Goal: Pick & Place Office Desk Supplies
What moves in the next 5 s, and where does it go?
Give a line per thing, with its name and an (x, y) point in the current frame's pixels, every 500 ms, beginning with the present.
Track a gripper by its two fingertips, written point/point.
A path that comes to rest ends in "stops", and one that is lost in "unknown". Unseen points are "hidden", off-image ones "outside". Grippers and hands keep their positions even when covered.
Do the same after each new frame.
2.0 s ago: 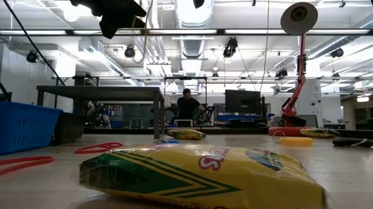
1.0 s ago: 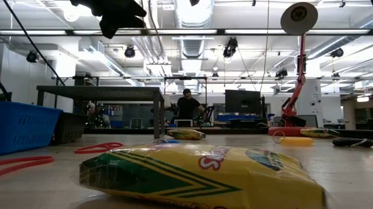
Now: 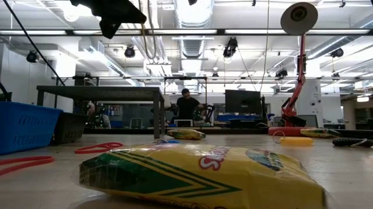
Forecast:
beige rubber band: (149, 30) (144, 34) (140, 39) (111, 39) (74, 48) (51, 82) hidden hidden hidden hidden hidden
robot's left gripper: (145, 20)/(145, 20) (145, 20)/(145, 20) (145, 20)/(145, 20) (122, 27)/(122, 27) (80, 21)/(80, 21) (45, 66)/(45, 66) (27, 107)/(27, 106) (26, 108)/(30, 105) (31, 104)/(38, 93) (89, 47)/(94, 33) (133, 58)/(137, 46)

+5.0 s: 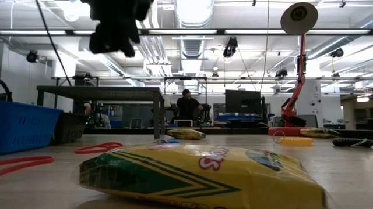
red rubber band: (100, 147) (100, 147) (100, 147) (100, 147) (100, 147) (100, 147) (100, 147) (100, 147) (99, 147) (114, 108) (118, 69)
robot's left gripper: (133, 58)/(137, 46) (123, 94)/(130, 86) (111, 117)/(119, 111) (119, 123)/(122, 119) (120, 123)/(120, 119) (123, 126)/(121, 124) (111, 143)/(107, 142) (121, 152)/(117, 151) (122, 152)/(119, 152) (130, 128)/(129, 128) (138, 35)/(138, 35)
robot's right gripper: outside outside outside/(249, 2) (253, 23)/(251, 26) (252, 20)/(251, 23) stops

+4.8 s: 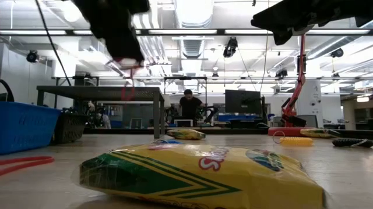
red rubber band: (126, 76) (103, 54) (52, 81) hidden hidden hidden hidden hidden hidden hidden hidden
robot's left gripper: (142, 59)/(142, 59) (108, 40)/(108, 40) (58, 69)/(58, 69) (27, 120)/(27, 120) (26, 123)/(30, 121) (58, 80)/(61, 70) (43, 64)/(56, 55) (62, 61)/(86, 49) (20, 93)/(45, 81) outside outside

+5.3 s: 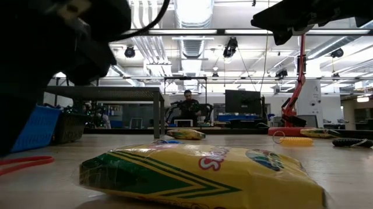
red rubber band: (23, 164) (22, 164) (22, 162) (32, 130) (148, 78) (121, 53) (79, 60) hidden hidden hidden hidden
robot's left gripper: outside outside outside (47, 92)/(47, 92) (132, 21)/(133, 21) (124, 8)/(124, 8) (87, 23)/(87, 23) (56, 45)/(56, 45) (33, 82)/(33, 82) (31, 106)/(37, 105) (28, 104)/(47, 97)

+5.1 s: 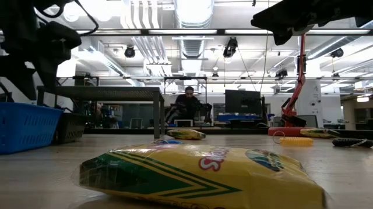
robot's left gripper: (35, 100)/(53, 92) (71, 78)/(85, 67) (98, 64)/(108, 55) (120, 58)/(128, 48) (119, 73)/(130, 61) (143, 81)/(157, 69) (166, 80)/(178, 69) (177, 83)/(181, 74) (188, 68)/(193, 62) (196, 70)/(203, 64) (184, 98)/(192, 95)

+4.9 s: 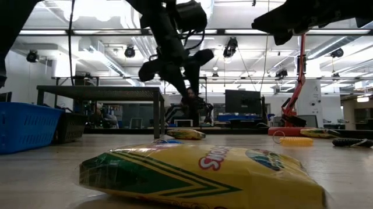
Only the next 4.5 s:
robot's left gripper: (187, 97)/(196, 94) (187, 105)/(195, 101) (187, 117)/(195, 112) (198, 101)/(207, 95) (208, 81)/(214, 76) (199, 98)/(196, 98) (195, 125)/(192, 126) (191, 129)/(188, 131) (189, 133)/(186, 135) (189, 134)/(188, 134)

